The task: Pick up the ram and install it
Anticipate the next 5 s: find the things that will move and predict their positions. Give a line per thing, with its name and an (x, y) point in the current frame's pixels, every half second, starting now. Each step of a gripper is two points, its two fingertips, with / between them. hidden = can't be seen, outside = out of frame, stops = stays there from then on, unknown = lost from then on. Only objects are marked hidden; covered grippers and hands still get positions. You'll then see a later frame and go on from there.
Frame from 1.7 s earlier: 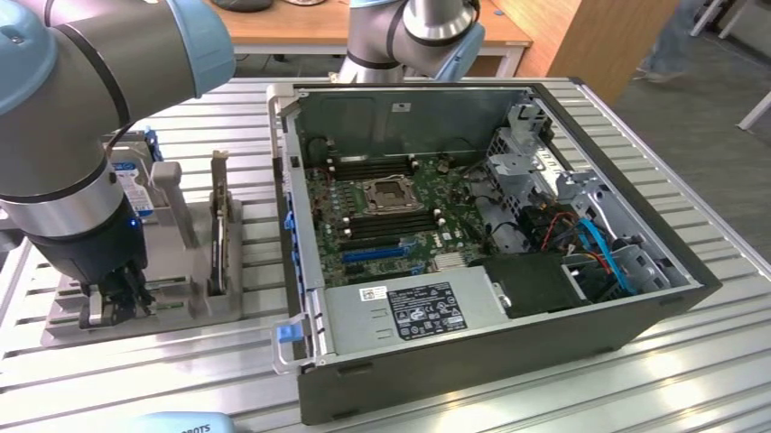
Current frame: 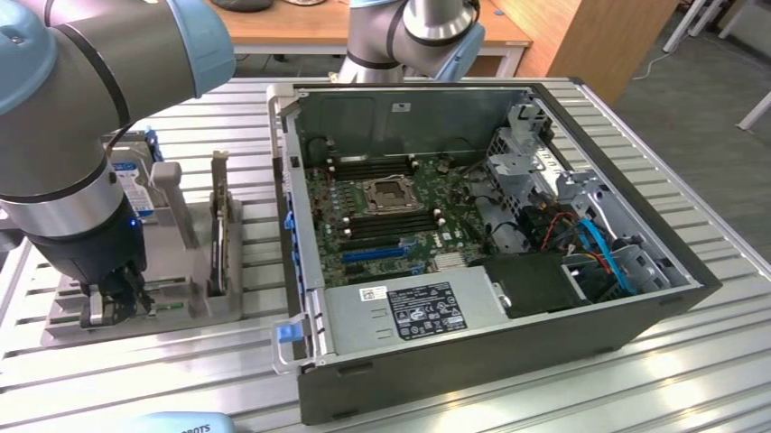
green RAM stick: (118, 316) (118, 316) (118, 316) (118, 316) (118, 316) (118, 316) (118, 315) (117, 314) (114, 312) (110, 307) (105, 300)
gripper: (140, 311)/(140, 312) (140, 311)/(140, 312) (140, 311)/(140, 312) (140, 311)/(140, 312) (140, 311)/(140, 312) (140, 311)/(140, 312) (139, 310)/(139, 312) (138, 308)/(137, 309) (136, 305)/(136, 306) (133, 300)/(133, 301) (128, 293)/(128, 295)

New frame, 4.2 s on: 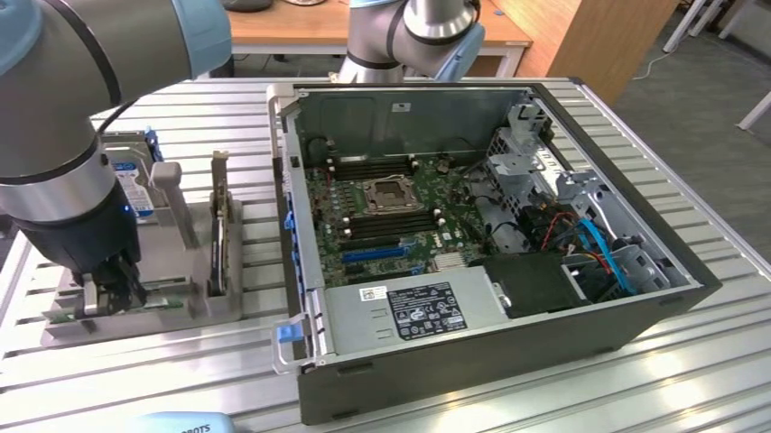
green RAM stick: (113, 310) (108, 304) (103, 297) (97, 291) (91, 283) (83, 274) (78, 265) (72, 256) (66, 248) (60, 240) (55, 232)
gripper: (135, 303)/(135, 305) (131, 297)/(131, 299) (126, 290)/(126, 292) (122, 283)/(122, 284) (117, 275)/(116, 276) (111, 266)/(111, 267) (105, 256)/(105, 258) (99, 247)/(99, 249) (94, 239)/(94, 241) (89, 231)/(88, 232) (83, 222)/(83, 224)

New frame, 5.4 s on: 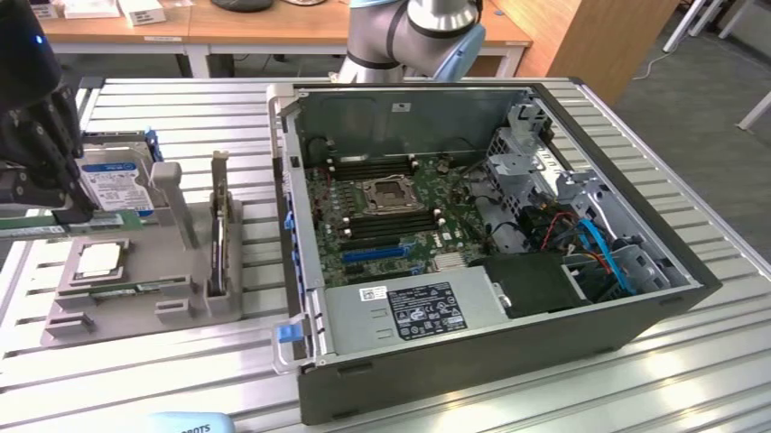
green RAM stick: (51, 225) (48, 221) (46, 218) (43, 214) (47, 212) (56, 211) (64, 210) (73, 209) (80, 208) stops
gripper: (80, 216)/(79, 218) (75, 209)/(75, 211) (72, 204)/(71, 206) (70, 201)/(69, 203) (70, 200)/(69, 202) (71, 200)/(71, 202) (83, 199)/(82, 201) (99, 198)/(98, 200) (117, 197)/(117, 198) (127, 196)/(127, 197) (127, 194)/(126, 196)

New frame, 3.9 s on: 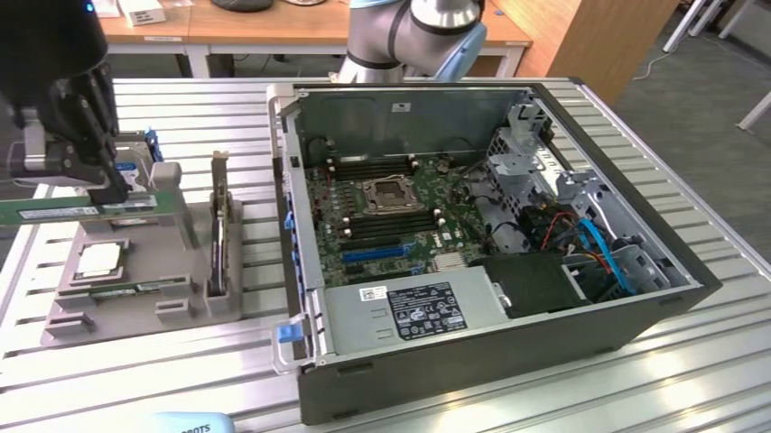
green RAM stick: (79, 208) (82, 207) (85, 206) (87, 206) (90, 205) (100, 204) (112, 203) (125, 201) (141, 200) (157, 199) (173, 198)
gripper: (114, 197)/(113, 198) (127, 196)/(127, 197) (127, 195)/(127, 196) (126, 193)/(126, 194) (126, 193)/(126, 194) (132, 192)/(131, 194) (144, 191)/(144, 193) (159, 190)/(159, 192) (175, 189)/(175, 190) (189, 188)/(189, 189) (204, 187)/(204, 188)

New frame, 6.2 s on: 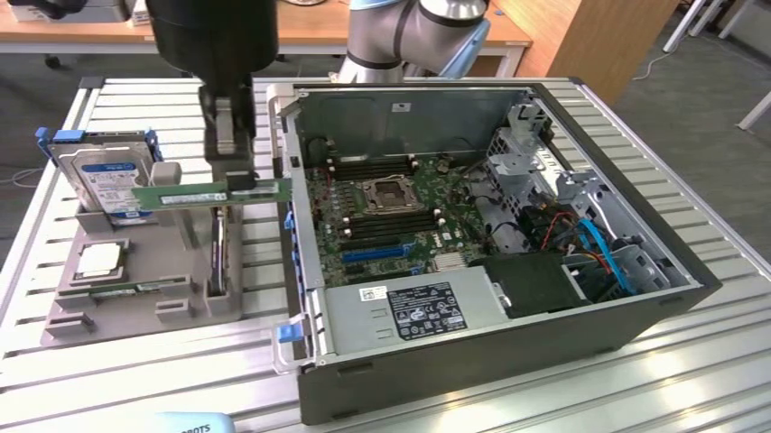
green RAM stick: (213, 195) (225, 193) (236, 192) (246, 191) (256, 190) (277, 188) (289, 188) (296, 187) (302, 187) (308, 186) (314, 186)
gripper: (243, 184)/(243, 185) (256, 183)/(256, 184) (268, 182)/(268, 183) (278, 181)/(278, 182) (287, 180)/(287, 182) (306, 179)/(307, 180) (317, 178)/(317, 179) (324, 178)/(324, 179) (330, 177)/(330, 178) (336, 177)/(336, 178) (342, 176)/(342, 177)

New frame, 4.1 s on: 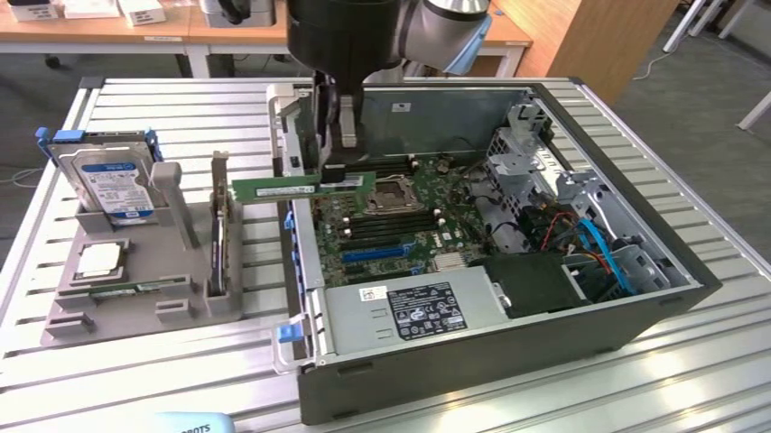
green RAM stick: (304, 186) (309, 186) (315, 186) (321, 186) (326, 185) (335, 184) (346, 183) (359, 182) (374, 181) (389, 179) (404, 177)
gripper: (331, 177)/(331, 178) (338, 177)/(338, 178) (343, 176)/(344, 177) (348, 176)/(349, 177) (353, 175)/(353, 177) (360, 175)/(361, 176) (372, 174)/(373, 175) (386, 173)/(386, 174) (401, 172)/(401, 173) (415, 171)/(415, 172) (429, 169)/(429, 171)

